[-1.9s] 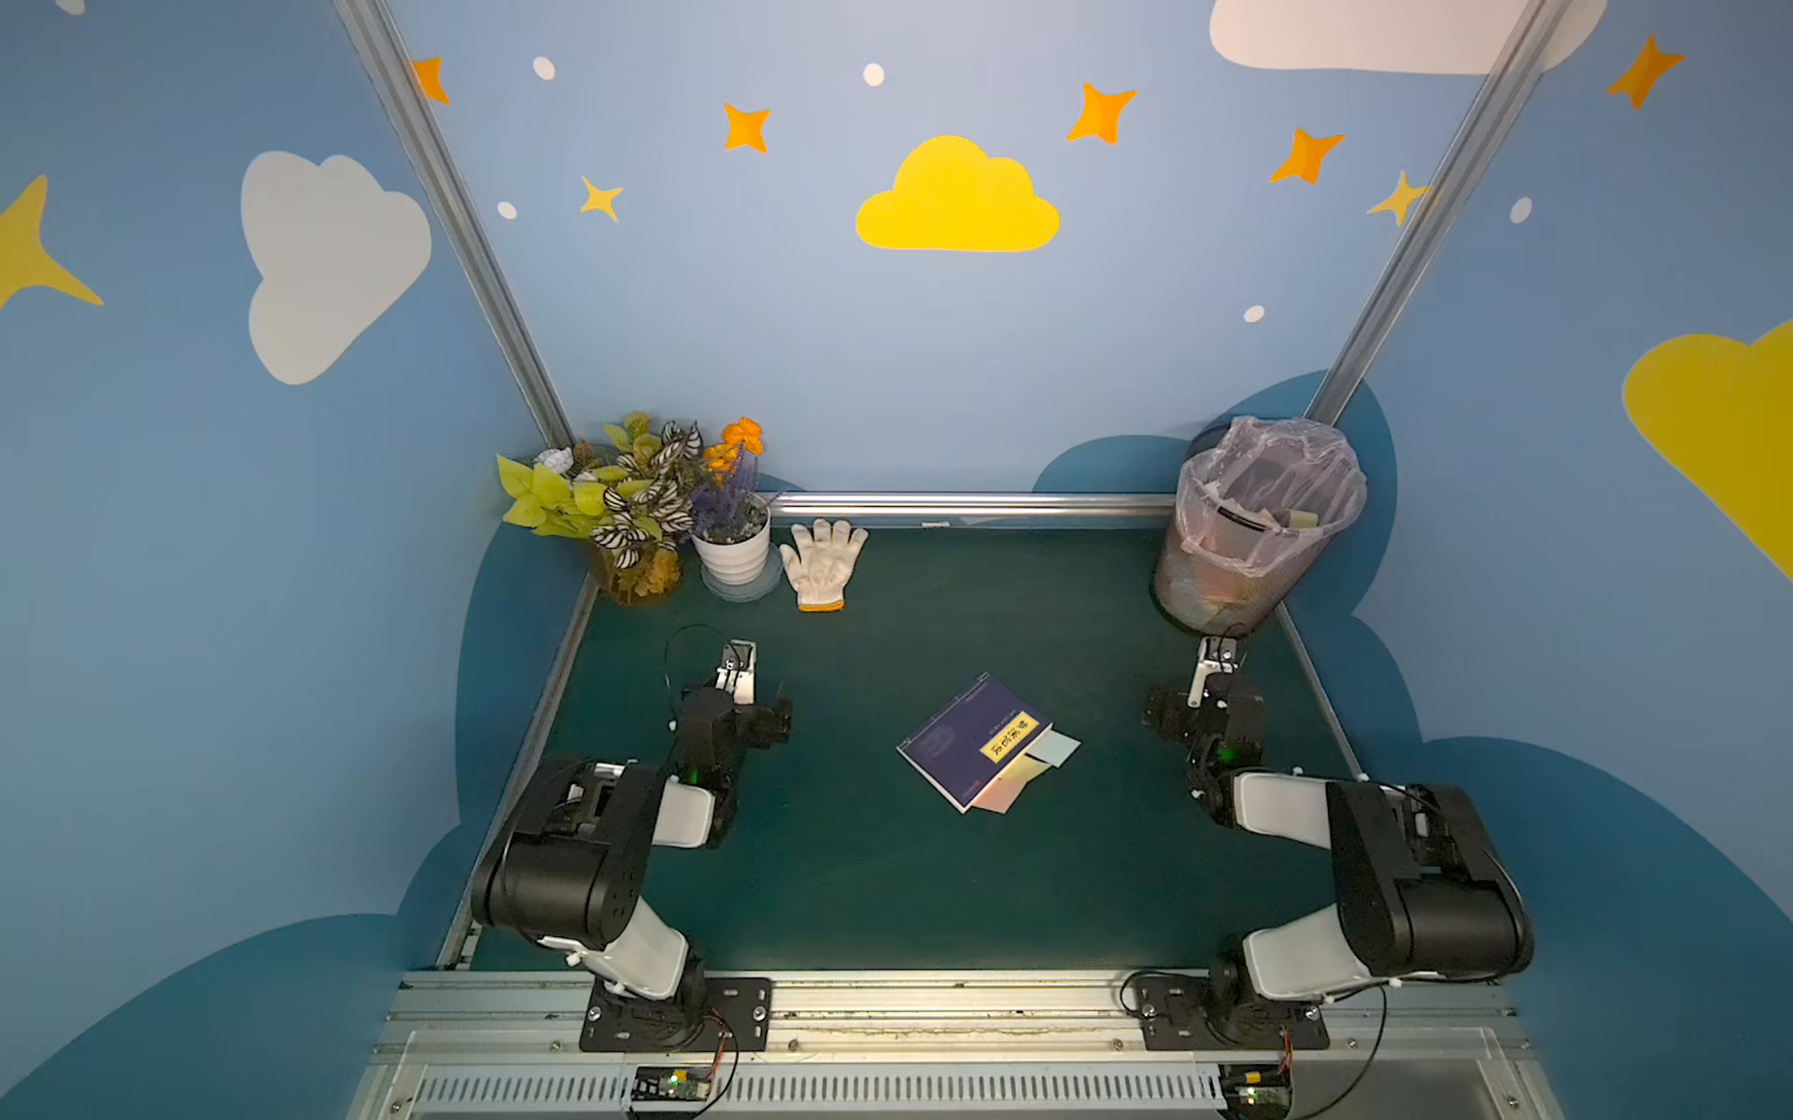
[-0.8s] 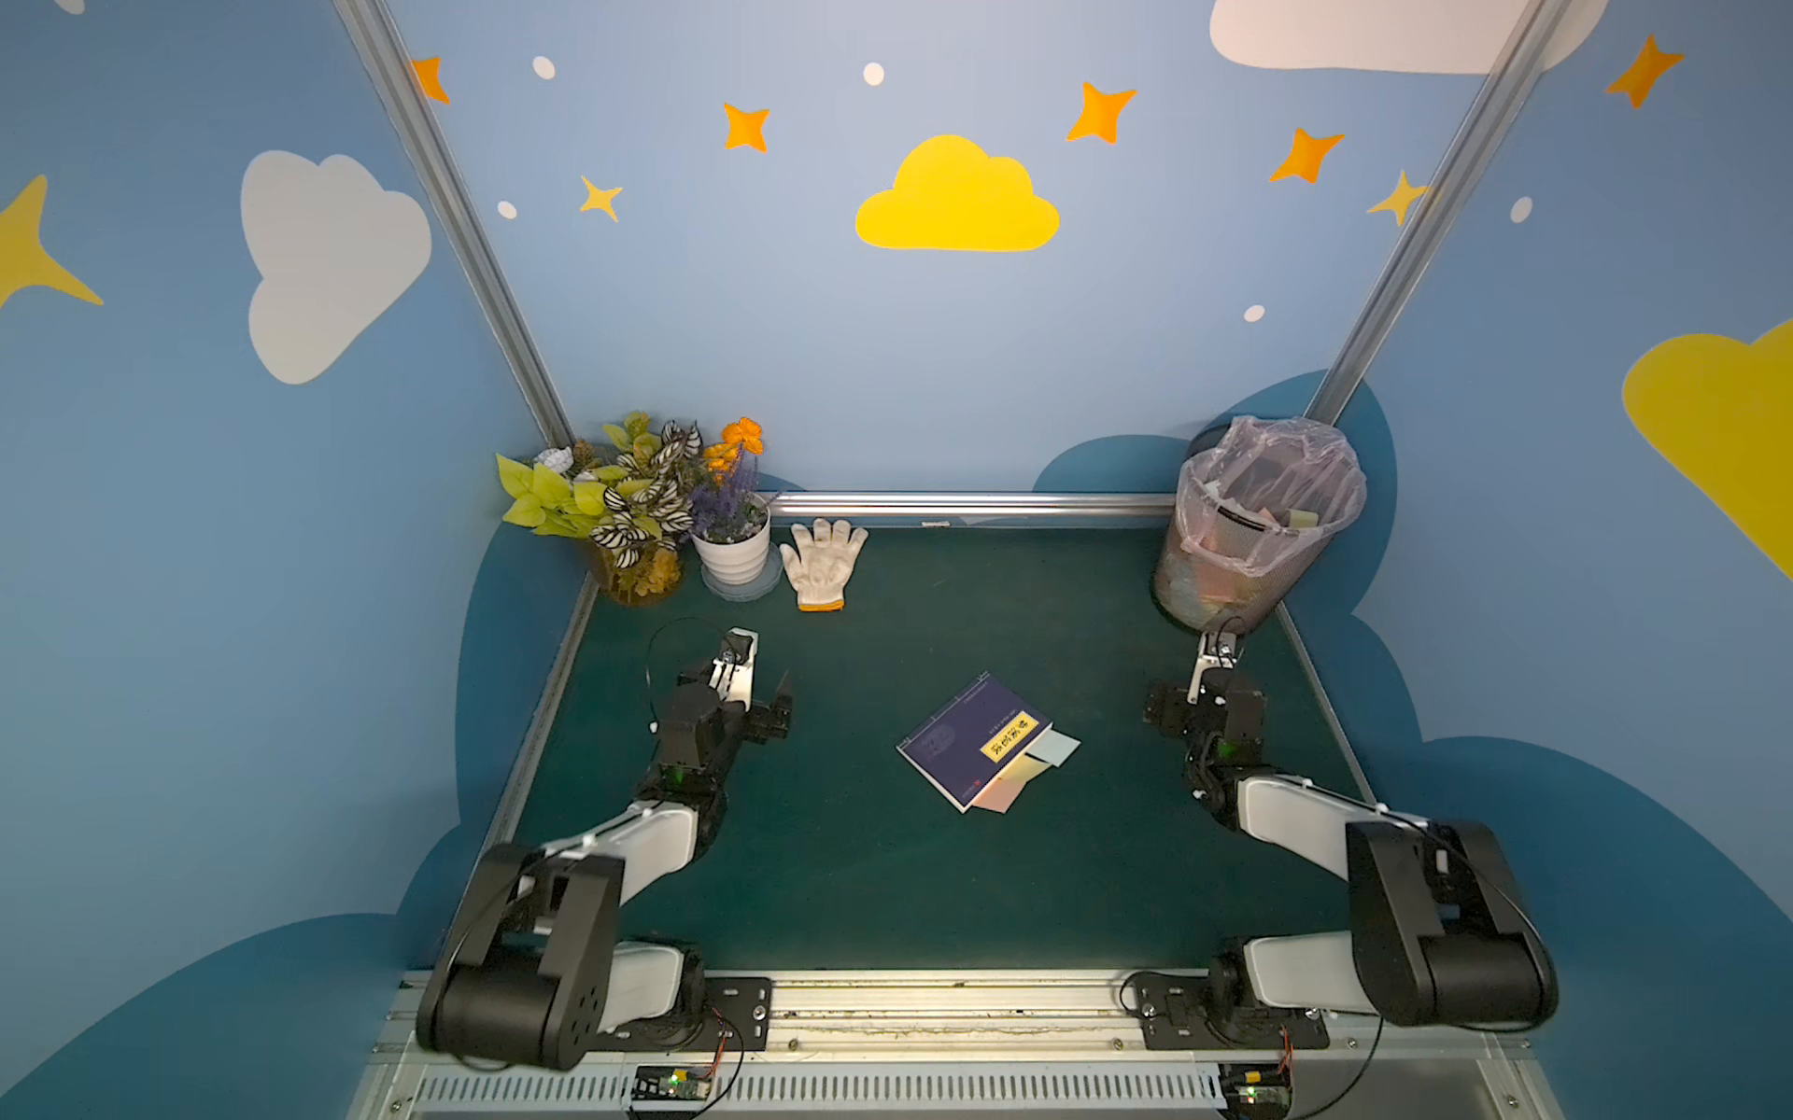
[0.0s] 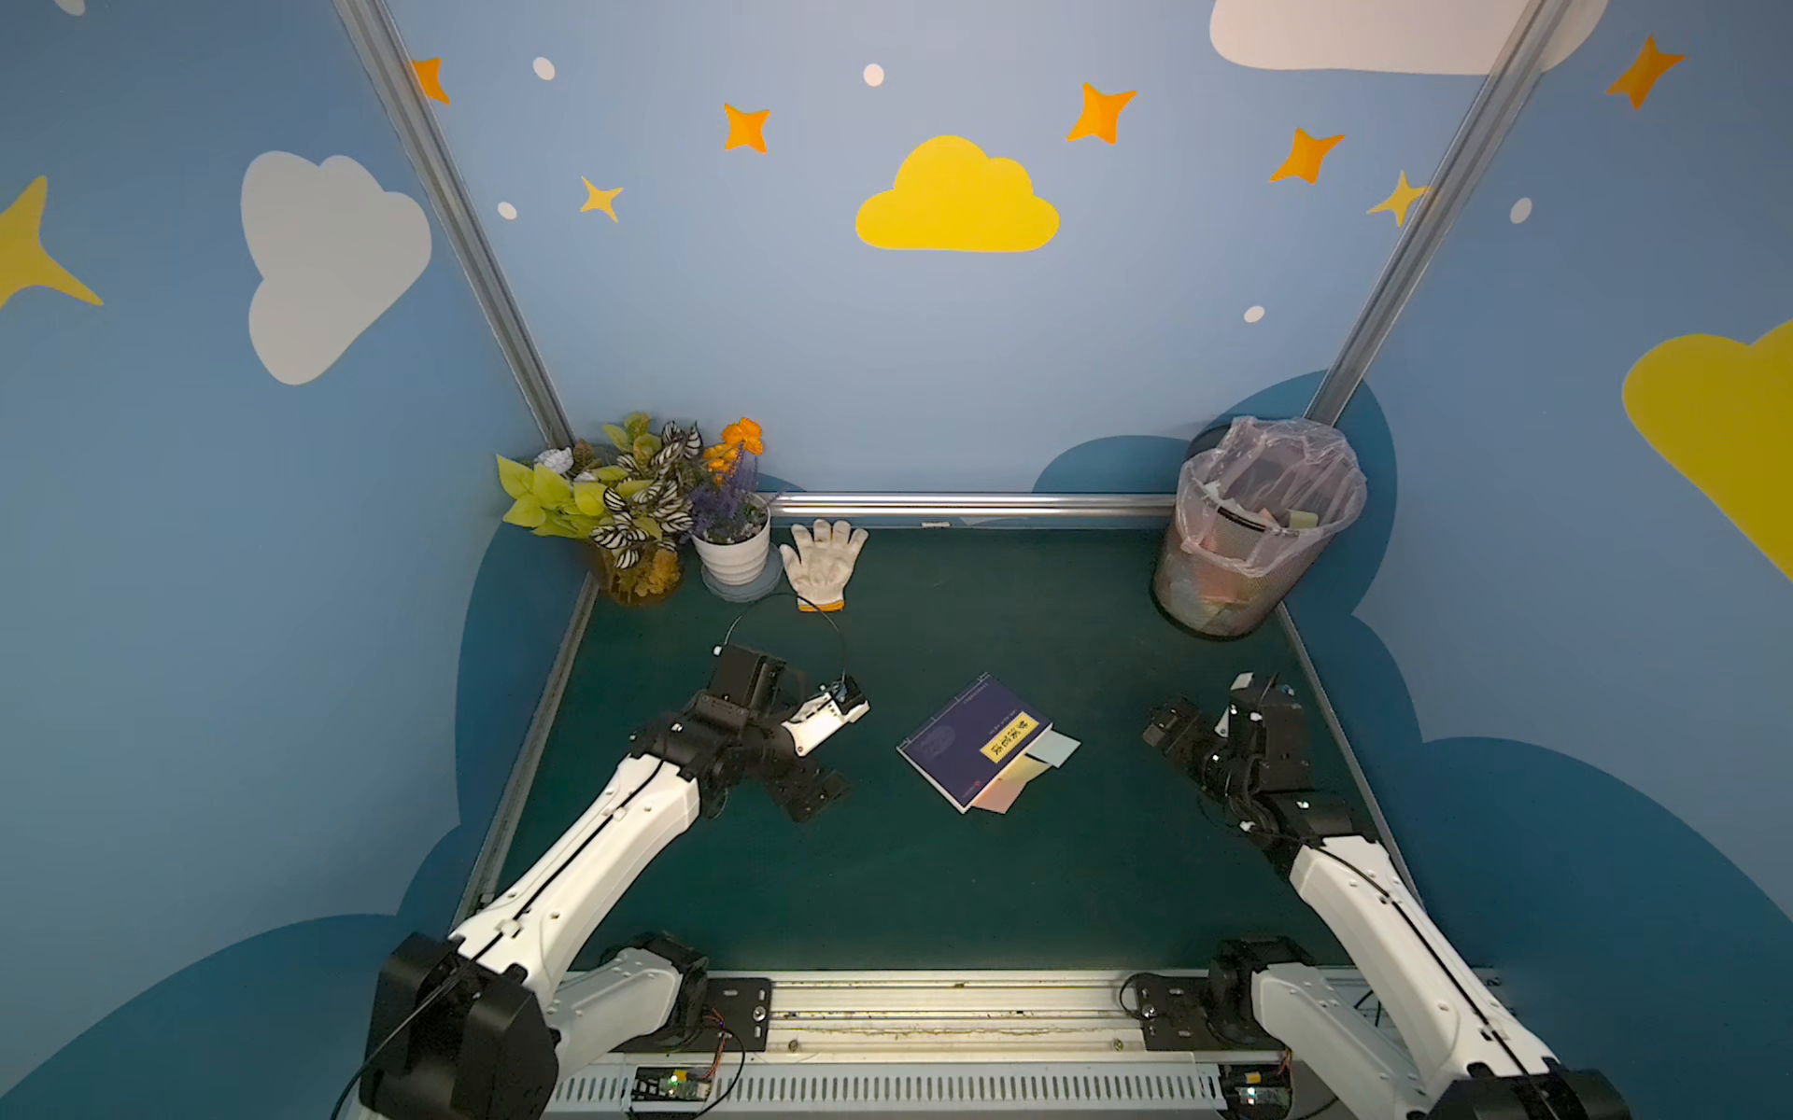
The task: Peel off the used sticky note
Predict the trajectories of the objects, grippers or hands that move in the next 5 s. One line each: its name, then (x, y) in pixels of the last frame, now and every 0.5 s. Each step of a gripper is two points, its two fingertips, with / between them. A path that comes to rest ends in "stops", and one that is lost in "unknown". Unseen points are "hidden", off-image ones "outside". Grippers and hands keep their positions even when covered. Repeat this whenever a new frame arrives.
dark blue book: (972, 742) (972, 742) (972, 742) (943, 764) (914, 785) (893, 800) (895, 805) (914, 806) stops
light blue sticky note: (1051, 748) (1051, 748) (1051, 748) (1021, 759) (992, 771) (971, 780) (974, 777) (982, 762) stops
yellow sticky note: (1020, 767) (1020, 767) (1020, 767) (994, 783) (968, 800) (949, 813) (956, 810) (976, 800) stops
pink sticky note: (995, 792) (995, 792) (995, 792) (972, 813) (949, 833) (932, 847) (941, 848) (975, 839) stops
left gripper: (846, 778)/(824, 812) (866, 728)/(849, 753) (883, 731)/(866, 750) (863, 754)/(845, 777) (844, 778)/(825, 804) (832, 791)/(812, 819) (843, 801)/(828, 831) (868, 822)/(855, 850) (877, 784)/(860, 809) stops
right gripper: (1168, 703)/(1146, 739) (1062, 675)/(1053, 706) (1028, 680)/(1020, 714) (979, 692)/(974, 726) (929, 704)/(929, 738) (905, 694)/(900, 728) (984, 679)/(969, 711) (1021, 691)/(1004, 722) (972, 711)/(958, 742) (947, 703)/(933, 734) (942, 707)/(931, 738)

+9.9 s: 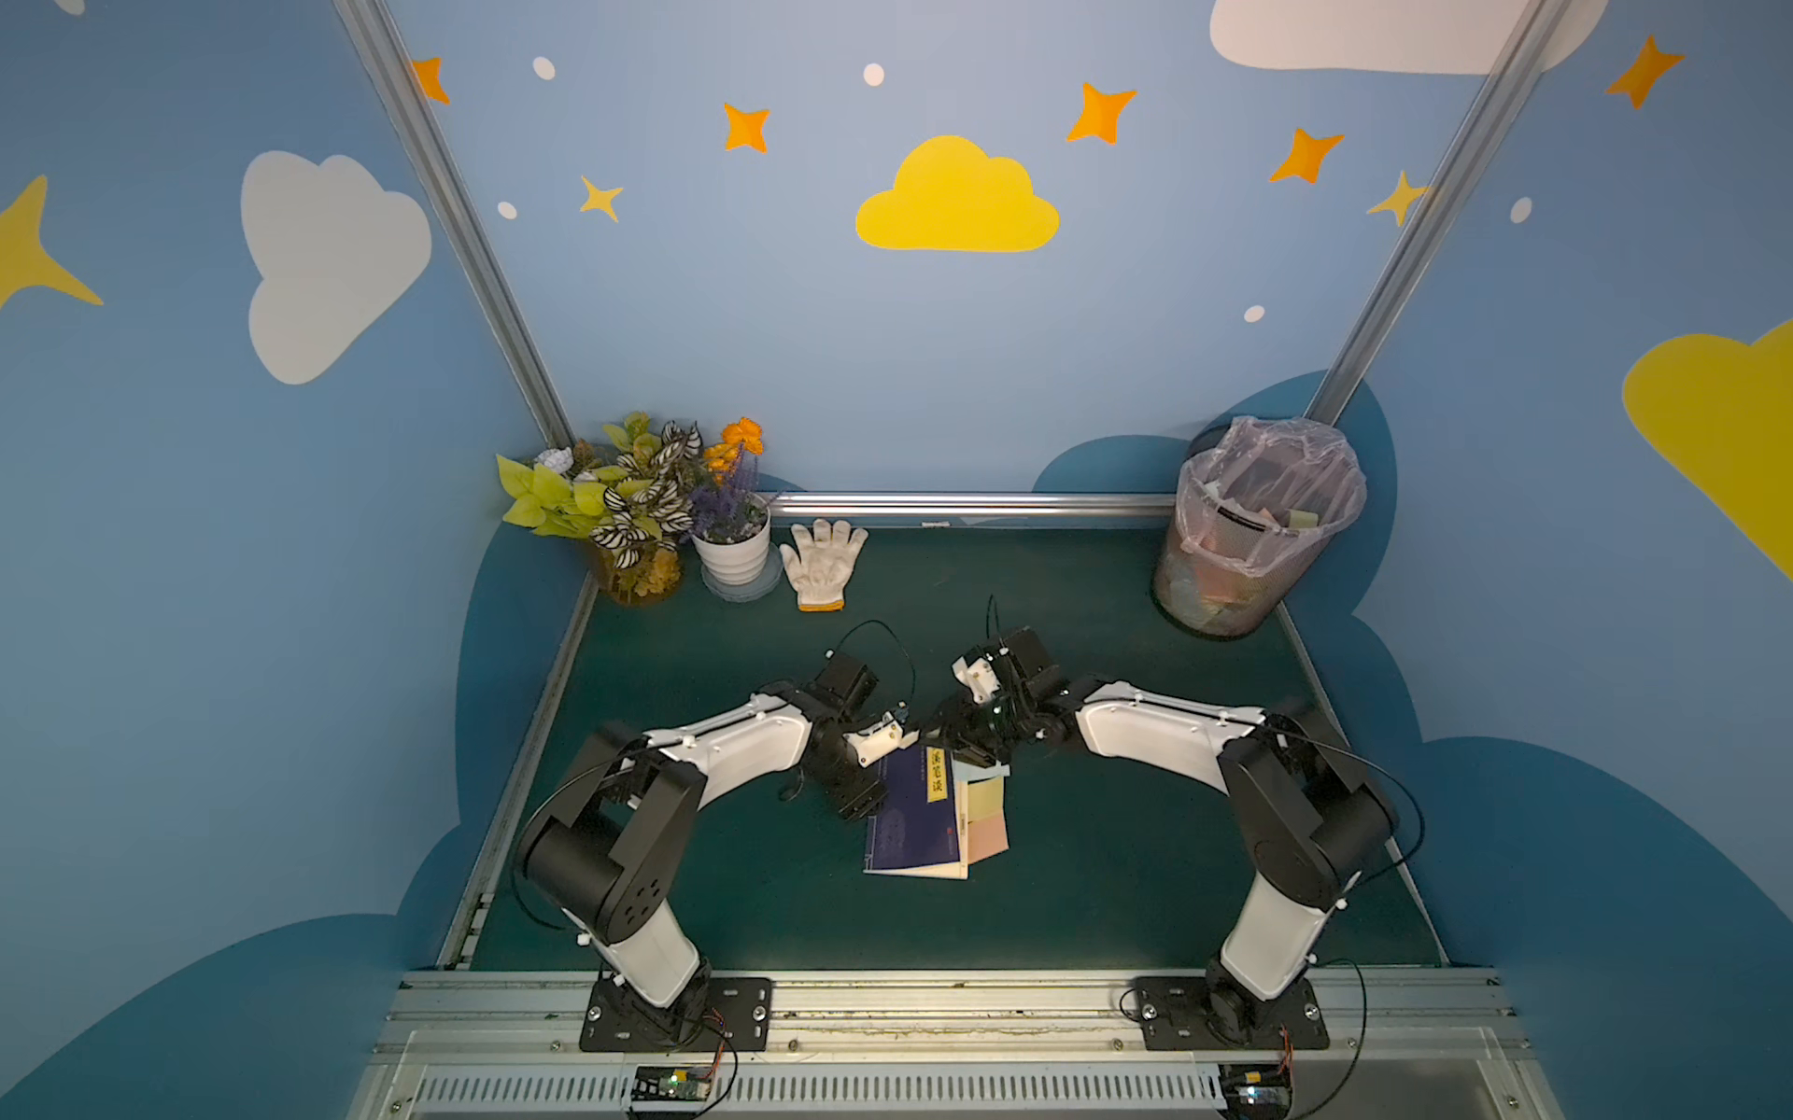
left gripper: (885, 792)/(869, 818) (880, 787)/(863, 812) (883, 832)/(868, 857) (896, 871)/(883, 897) (935, 871)/(925, 896) (944, 845)/(930, 871) (928, 825)/(914, 853) (904, 809)/(889, 836) (889, 792)/(871, 817) (889, 776)/(868, 795) (867, 754)/(864, 762)
right gripper: (936, 720)/(938, 745) (938, 731)/(941, 745) (948, 721)/(951, 735) (955, 713)/(958, 727) (955, 710)/(958, 724) (956, 707)/(959, 721) (956, 700)/(964, 719) (957, 696)/(970, 724) (988, 731)/(983, 756) (1026, 751)/(1014, 776) (1005, 741)/(998, 766)

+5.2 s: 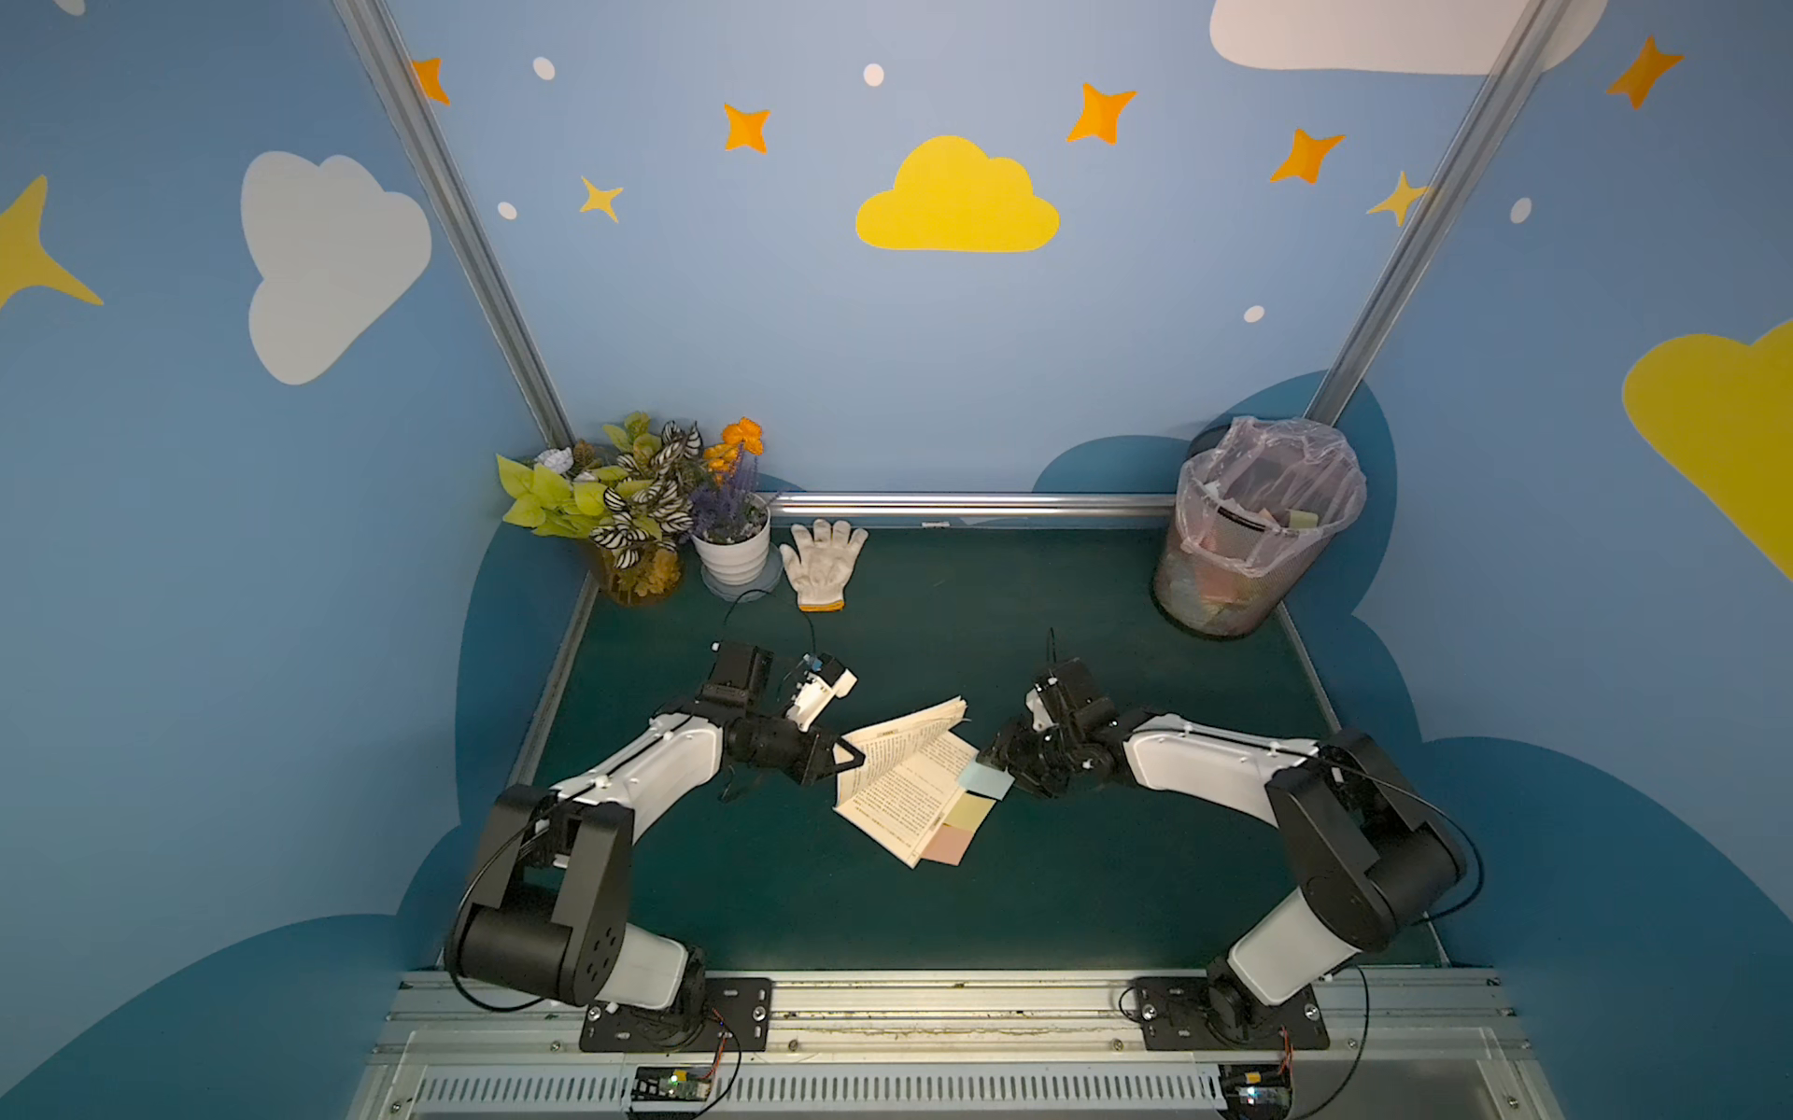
light blue sticky note: (986, 778) (986, 770) (1048, 756) hidden hidden hidden hidden hidden hidden hidden hidden
right gripper: (997, 739)/(995, 764) (1000, 759)/(1003, 767) (1062, 742)/(1065, 750) (1138, 639)/(1148, 657) (1215, 537)/(1231, 564) (1291, 434)/(1314, 470) (1127, 558)/(1156, 590) (1019, 655)/(1050, 691) (947, 735)/(978, 778) (924, 756)/(956, 801) (917, 760)/(951, 805)

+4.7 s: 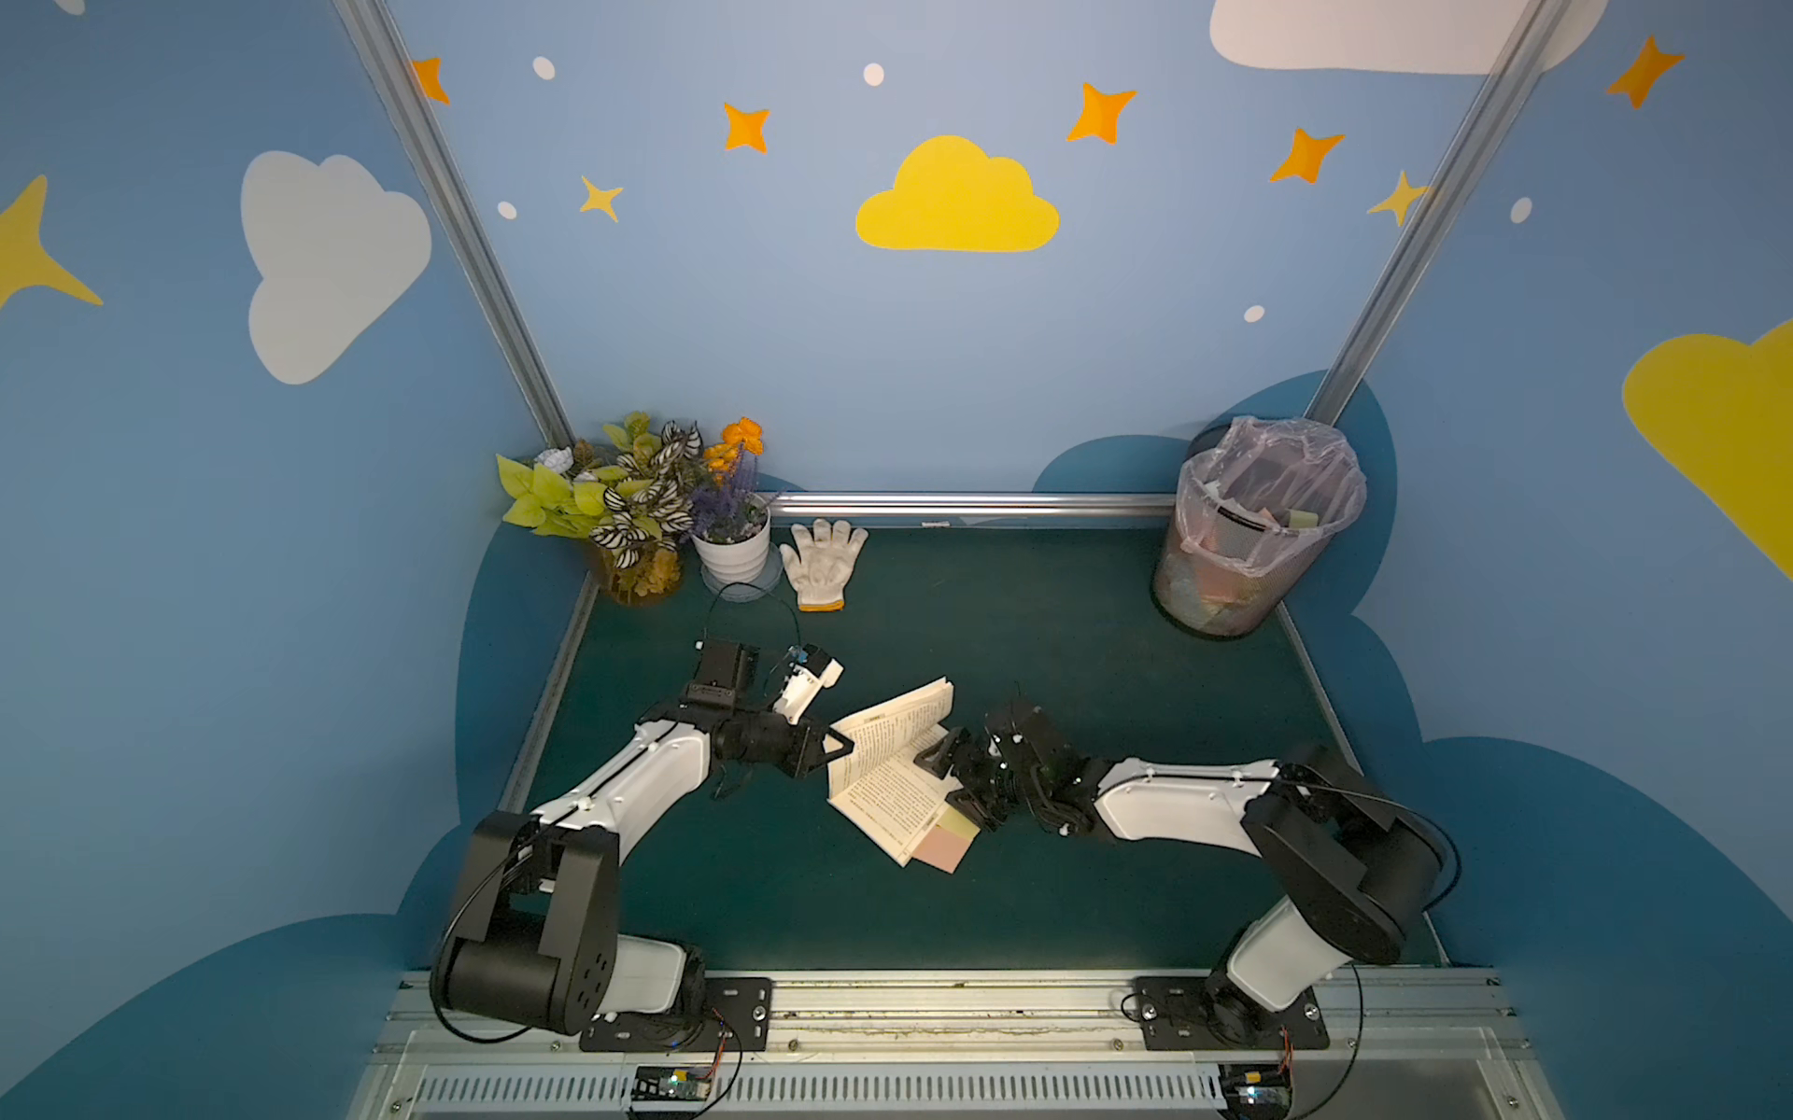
left gripper: (855, 742)/(852, 750) (855, 743)/(852, 751) (855, 744)/(852, 753) (855, 745)/(852, 753) (855, 746)/(852, 755) (856, 750)/(852, 760) (863, 763)/(853, 779) (870, 776)/(854, 798) (881, 794)/(862, 819) (898, 819)/(881, 844) (890, 814)/(871, 839)
right gripper: (919, 759)/(952, 804) (916, 761)/(950, 806) (912, 763)/(948, 808) (909, 764)/(945, 809) (905, 742)/(948, 796) (903, 718)/(951, 780) (911, 725)/(945, 773) (918, 732)/(939, 766) (924, 737)/(937, 760) (930, 739)/(940, 757) (936, 729)/(948, 751)

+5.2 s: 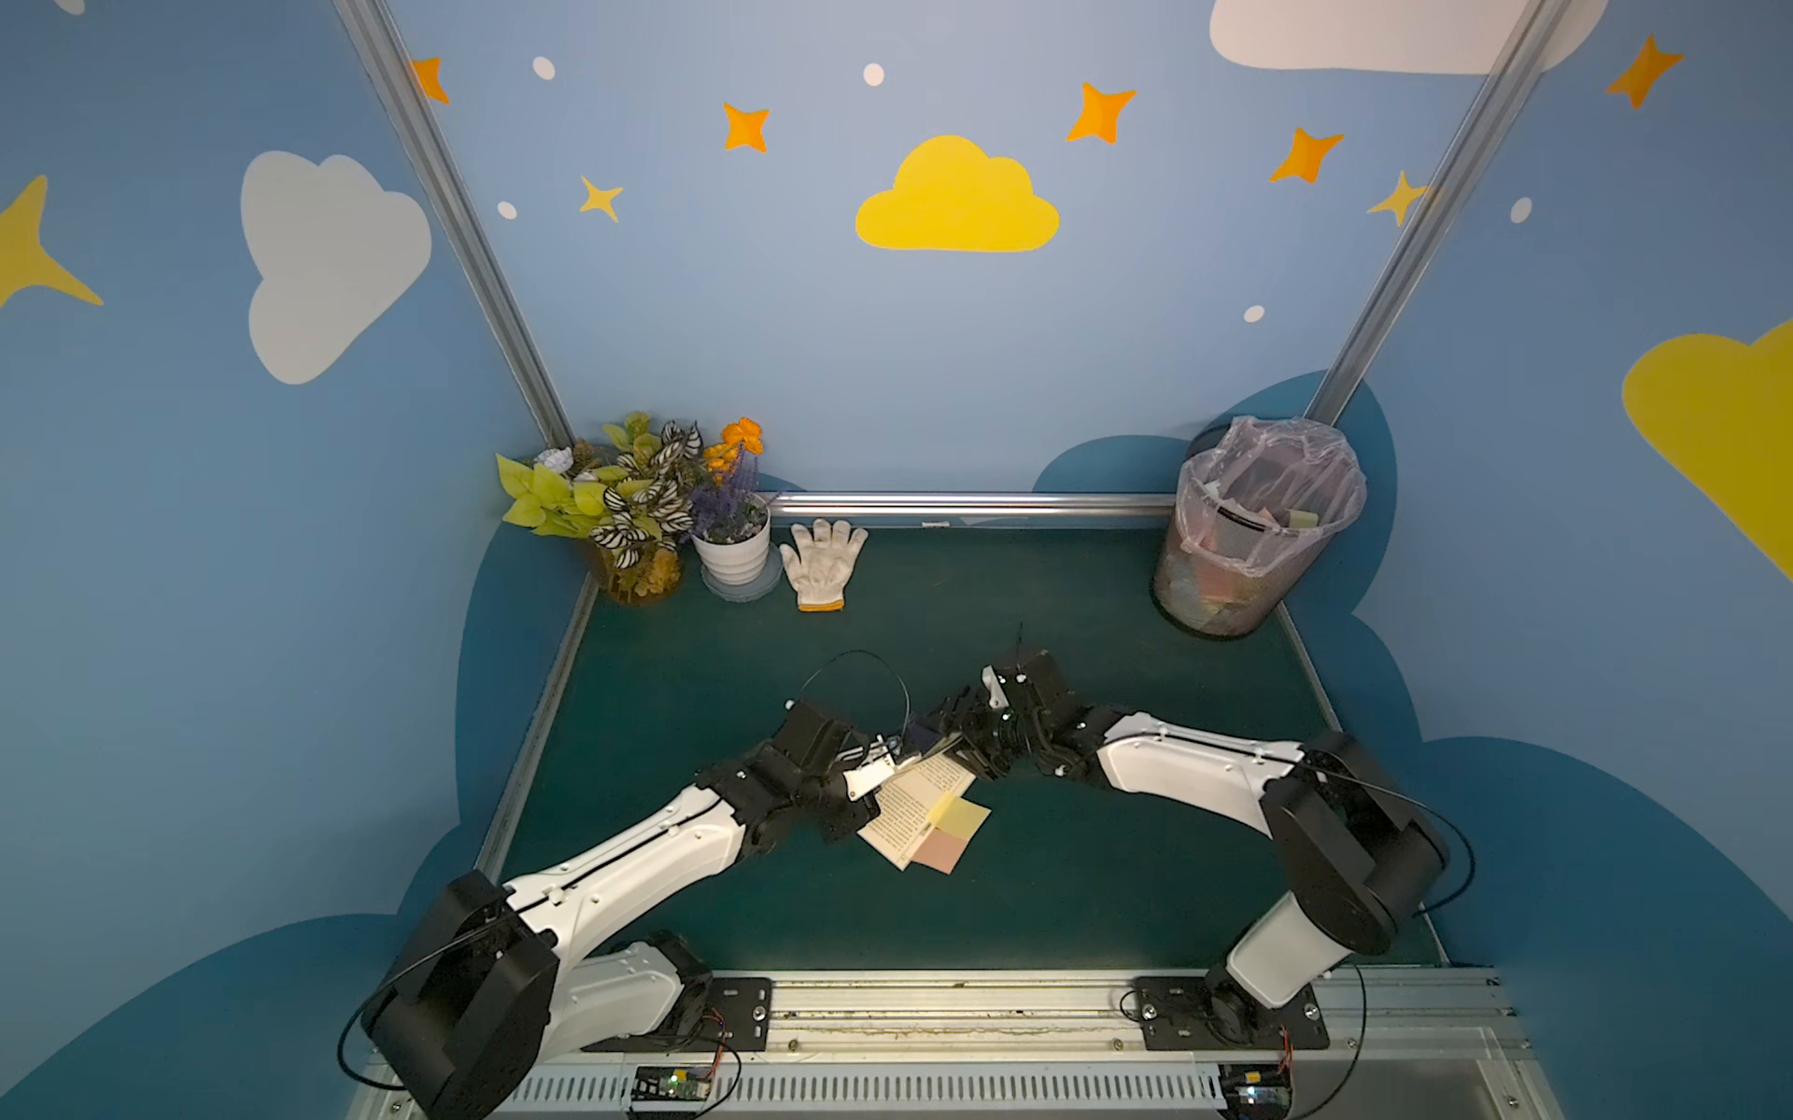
yellow sticky note: (958, 815) (964, 804) (958, 802) (952, 801) (952, 795) (973, 792) (1002, 786) (1097, 693) (1208, 580) (1278, 520) hidden
pink sticky note: (938, 848) (947, 837) (943, 833) (940, 828) (941, 822) (970, 829) (946, 838) stops
left gripper: (880, 804)/(860, 829) (874, 759)/(860, 773) (868, 753)/(859, 765) stops
right gripper: (938, 722)/(952, 748) (989, 728)/(997, 762) (975, 753)/(981, 777) (961, 777)/(965, 792) (959, 781)/(962, 790) (981, 781)/(984, 789) (1011, 777)/(1014, 785) (1105, 689)/(1108, 699) (1216, 582)/(1219, 592) (1279, 506)/(1284, 517) (1298, 449)/(1322, 482)

